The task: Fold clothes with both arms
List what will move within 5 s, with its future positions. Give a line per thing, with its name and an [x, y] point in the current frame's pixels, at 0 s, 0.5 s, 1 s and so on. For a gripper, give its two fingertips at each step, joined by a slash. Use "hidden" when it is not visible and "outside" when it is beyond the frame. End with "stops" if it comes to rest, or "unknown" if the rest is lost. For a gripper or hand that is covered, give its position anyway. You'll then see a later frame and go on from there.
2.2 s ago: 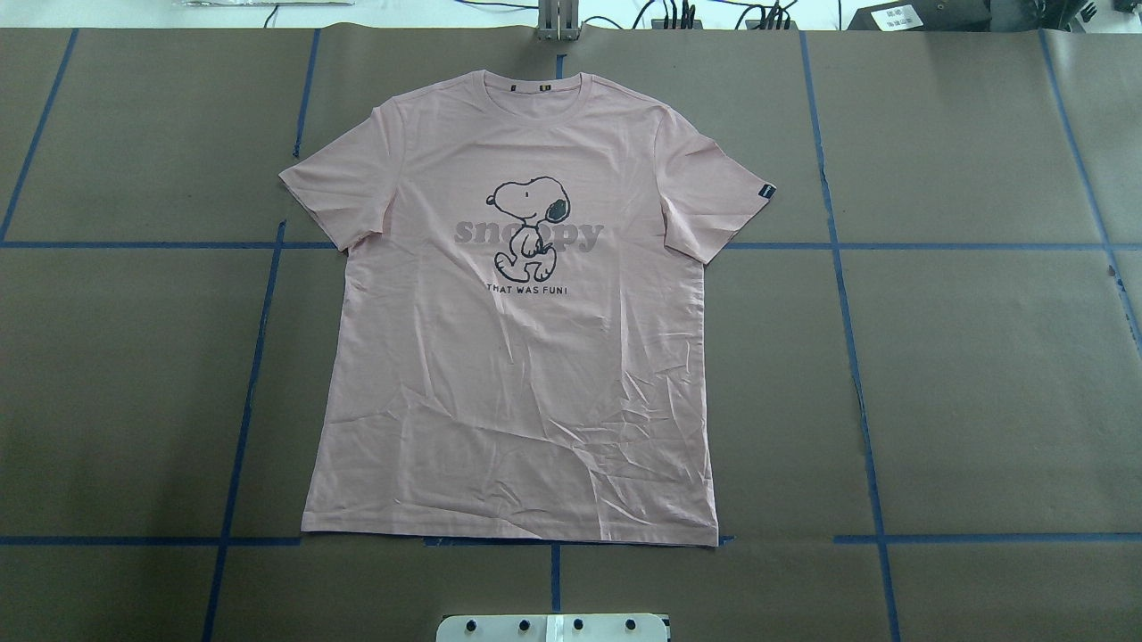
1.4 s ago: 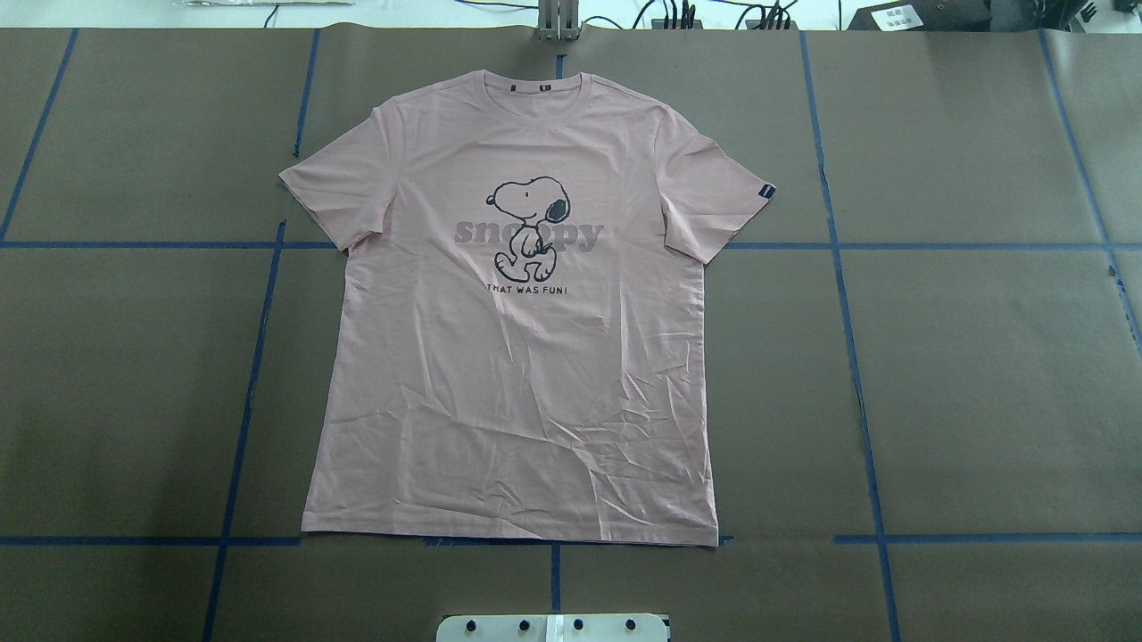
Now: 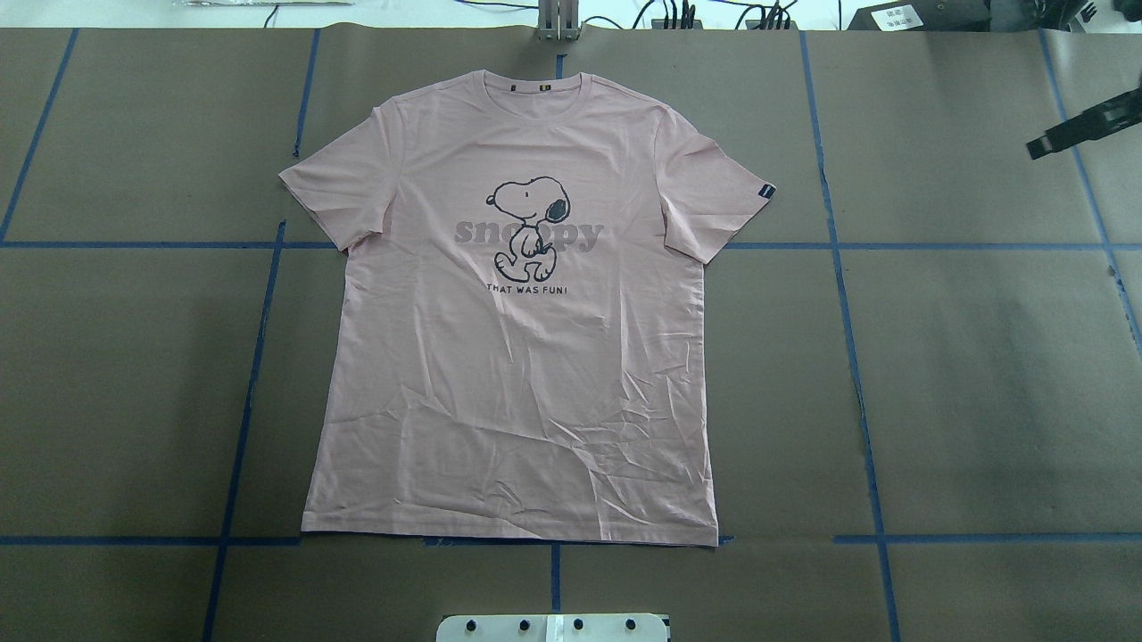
robot's left gripper: outside outside outside outside outside outside outside outside outside outside [26, 130]/[73, 150]
robot's right gripper: [961, 150]/[1018, 134] [795, 159]/[852, 155] [759, 169]/[795, 169] [747, 186]/[781, 186] [747, 191]/[781, 191] [759, 191]/[766, 191] [740, 170]/[741, 170] [661, 146]/[662, 146] [621, 160]/[632, 161] [592, 142]/[645, 145] [709, 104]/[773, 97]

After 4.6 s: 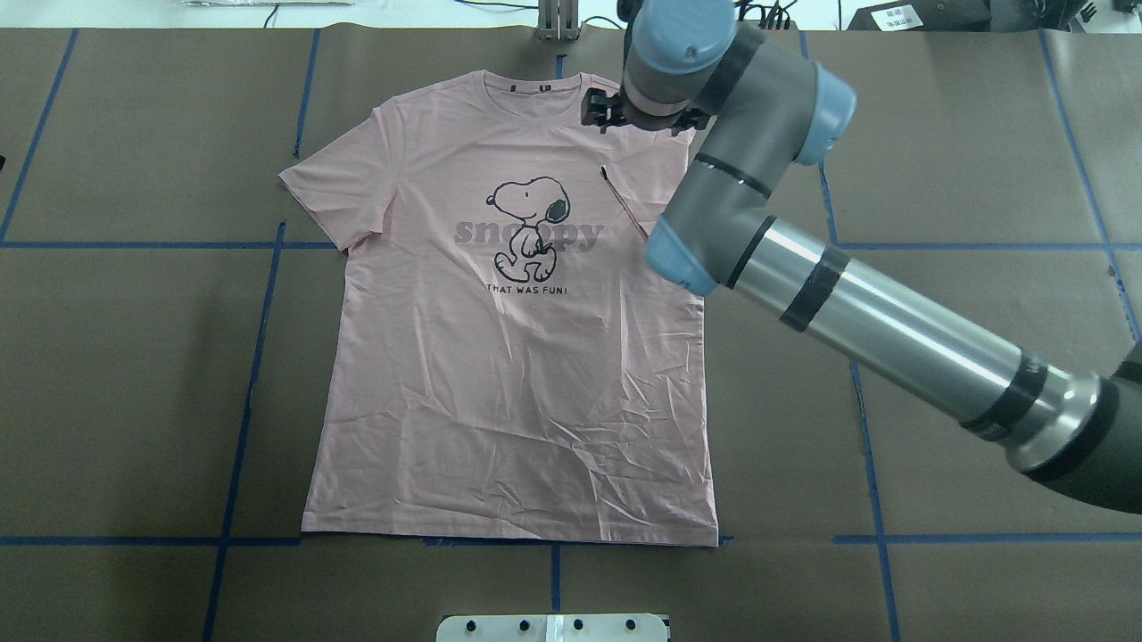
robot's left gripper: outside/[4, 165] [75, 132]/[121, 146] [230, 155]/[271, 156] [272, 164]/[305, 164] [274, 170]/[302, 170] [282, 178]/[306, 178] [293, 178]/[299, 178] [314, 162]/[315, 162] [390, 157]/[390, 157] [428, 166]/[429, 166] [403, 168]/[448, 169]
robot's right gripper: [605, 129]/[669, 131] [760, 100]/[821, 91] [836, 112]/[890, 102] [839, 113]/[894, 104] [840, 114]/[895, 105] [841, 115]/[896, 106] [842, 116]/[897, 106] [842, 115]/[897, 106] [840, 114]/[895, 105] [838, 114]/[892, 105] [819, 110]/[875, 107]

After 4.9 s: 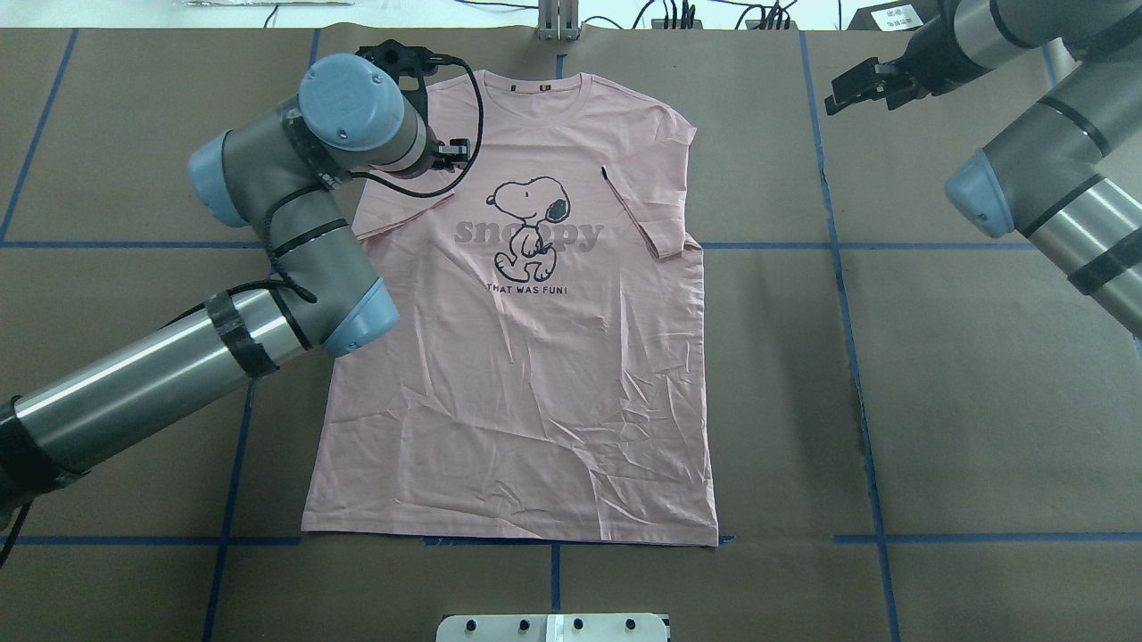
robot's left gripper: [408, 167]/[448, 167] [371, 202]/[437, 204] [360, 289]/[428, 293] [327, 408]/[382, 409] [288, 464]/[335, 466] [298, 493]/[332, 495] [302, 509]/[335, 513] [307, 517]/[334, 520] [321, 515]/[322, 515] stops
robot's right gripper: [826, 110]/[882, 105] [755, 186]/[815, 192] [697, 349]/[767, 361] [657, 459]/[727, 472] [667, 477]/[736, 488] [667, 478]/[737, 490] [666, 480]/[736, 491] [666, 480]/[735, 492] [665, 483]/[735, 494] [677, 495]/[732, 508] [689, 509]/[730, 518]

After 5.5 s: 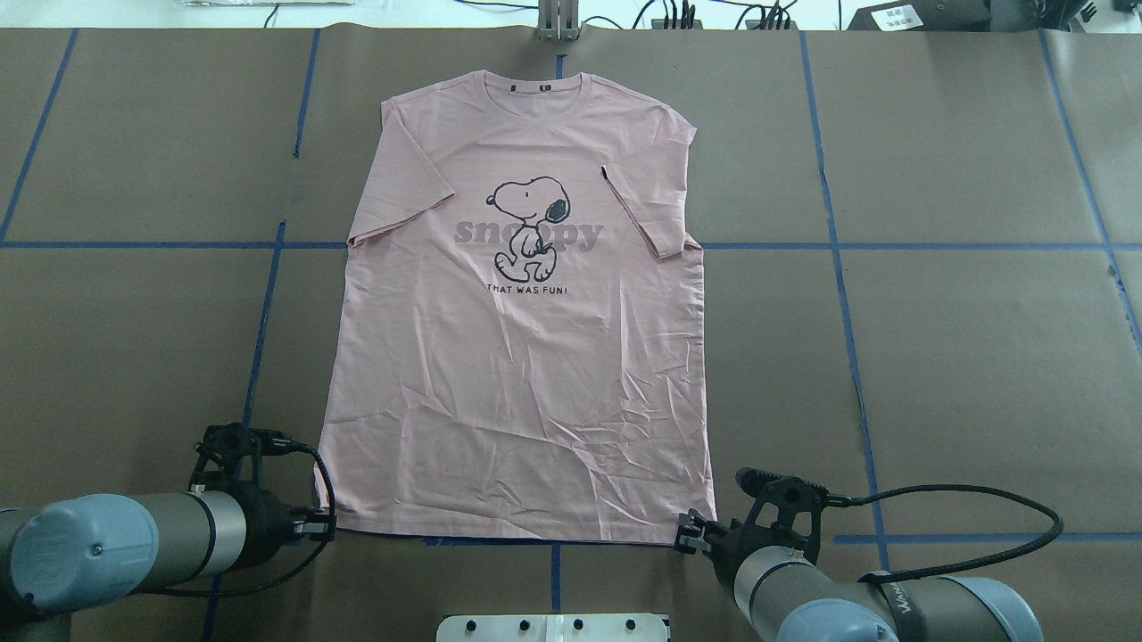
pink Snoopy T-shirt: [519, 319] [519, 319] [521, 319] [528, 340] [534, 345] [534, 306] [534, 268] [532, 263] stops
robot's left gripper: [329, 514]/[330, 514] [329, 513]/[330, 514] [332, 513]/[333, 513] [326, 524]/[327, 524] [328, 464]/[330, 464] [350, 328]/[352, 328] [342, 215]/[343, 215] [353, 163]/[354, 163] [344, 131]/[356, 133] [304, 111]/[365, 124] [296, 145]/[357, 160]
robot's right gripper: [690, 518]/[729, 527] [697, 527]/[713, 531] [702, 526]/[704, 526] [729, 515]/[731, 515] [743, 496]/[745, 496] [717, 351]/[719, 352] [712, 214]/[714, 214] [693, 163]/[694, 164] [678, 129]/[700, 134] [675, 118]/[733, 123] [685, 128]/[747, 130]

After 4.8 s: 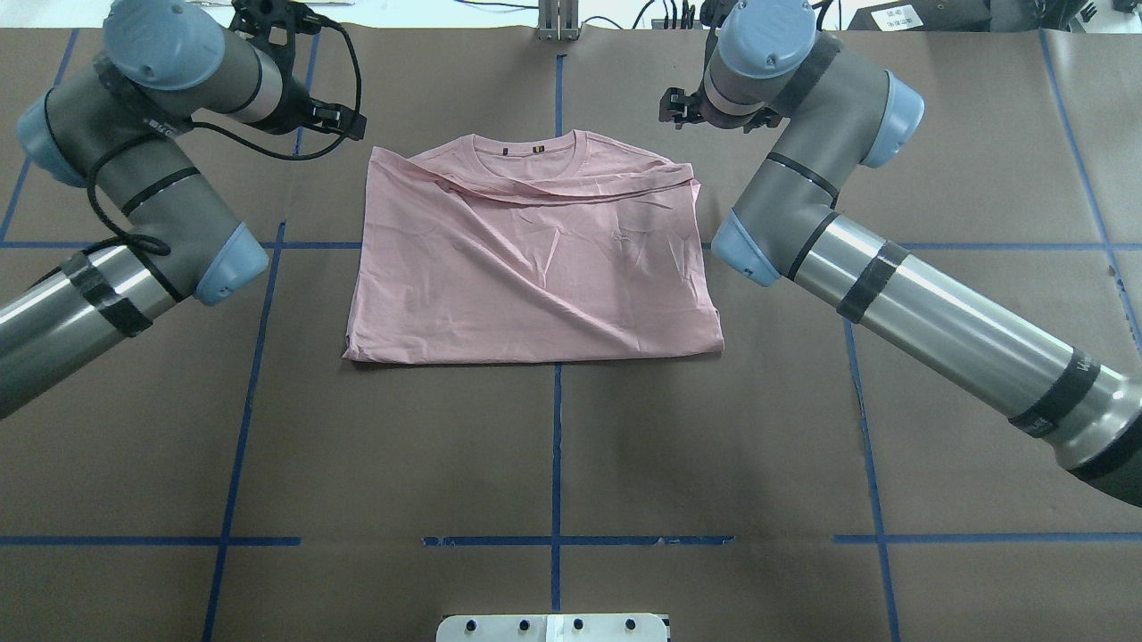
pink Snoopy T-shirt: [532, 257] [532, 257] [532, 257] [532, 257] [514, 255] [489, 253] [464, 251] [432, 231] [415, 212] stops
robot's left gripper: [296, 121]/[357, 135] [291, 192]/[352, 206] [324, 302]/[367, 308] [344, 344]/[378, 348] [356, 345]/[363, 346] [313, 338]/[313, 339] [258, 225]/[259, 225] [261, 116]/[262, 116] [237, 85]/[270, 99] [215, 81]/[272, 104] [221, 82]/[278, 104]
robot's right gripper: [679, 124]/[741, 127] [689, 130]/[751, 133] [689, 130]/[752, 133] [690, 131]/[753, 134] [692, 134]/[755, 136] [694, 136]/[756, 138] [687, 143]/[750, 146] [683, 145]/[745, 148] [647, 152]/[709, 161] [568, 199]/[608, 208] [543, 245]/[573, 251]

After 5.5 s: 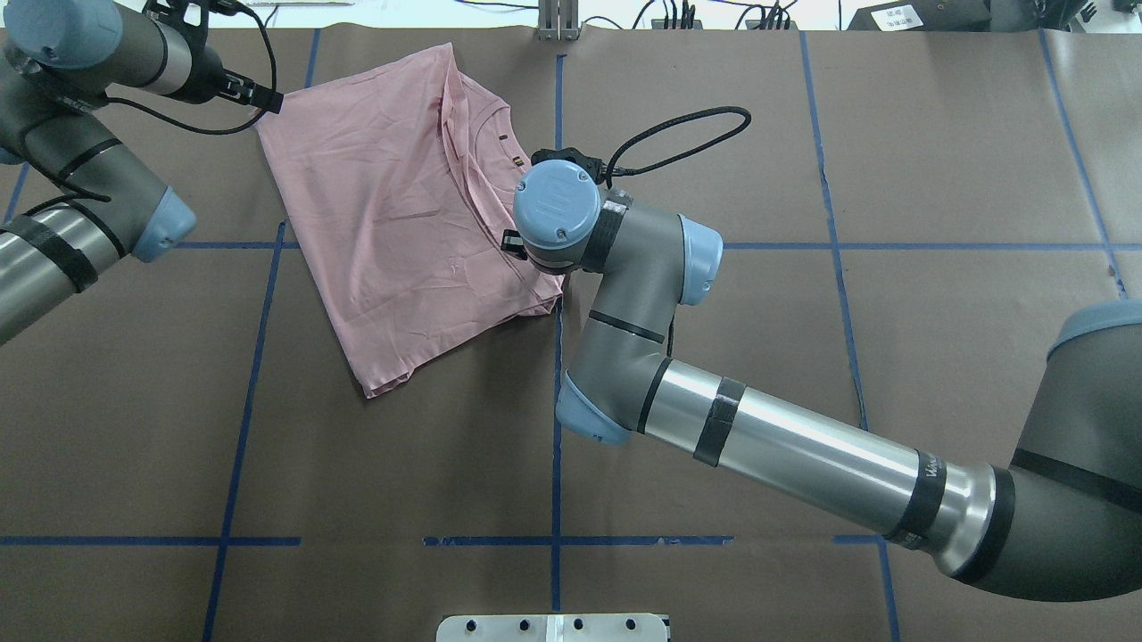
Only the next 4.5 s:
pink Snoopy T-shirt: [412, 209] [414, 210] [421, 216] [462, 258] [507, 305] [517, 325] stops
robot's left gripper: [223, 83]/[280, 105] [223, 83]/[279, 106] [225, 83]/[282, 105] [245, 94]/[302, 114] [311, 132]/[367, 144] [370, 249]/[428, 248] [357, 405]/[419, 401] [390, 468]/[428, 464] [401, 510]/[439, 508] [403, 513]/[435, 512]
robot's right gripper: [542, 263]/[569, 268] [553, 270]/[558, 271] [558, 272]/[560, 272] [606, 312]/[607, 312] [638, 395]/[640, 396] [629, 433]/[631, 433] stops

